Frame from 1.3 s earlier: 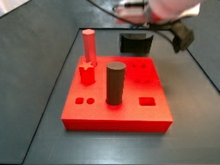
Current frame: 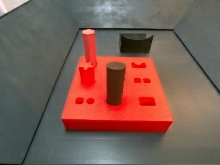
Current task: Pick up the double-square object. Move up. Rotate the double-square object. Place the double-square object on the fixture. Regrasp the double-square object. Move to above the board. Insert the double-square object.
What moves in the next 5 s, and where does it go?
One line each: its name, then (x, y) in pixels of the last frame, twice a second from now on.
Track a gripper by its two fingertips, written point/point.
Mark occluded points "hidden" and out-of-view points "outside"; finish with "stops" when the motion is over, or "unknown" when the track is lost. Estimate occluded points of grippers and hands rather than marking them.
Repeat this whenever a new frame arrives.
blue double-square peg: hidden hidden (107, 3) (111, 7) (115, 10) (128, 21) (142, 32) (156, 43) (152, 47) (152, 52) (150, 59)
gripper: outside outside outside outside outside (142, 22)/(125, 20) (157, 38)/(139, 36) (167, 41)/(149, 40) (163, 45)/(146, 45) (163, 48)/(146, 48) (158, 62)/(142, 62)

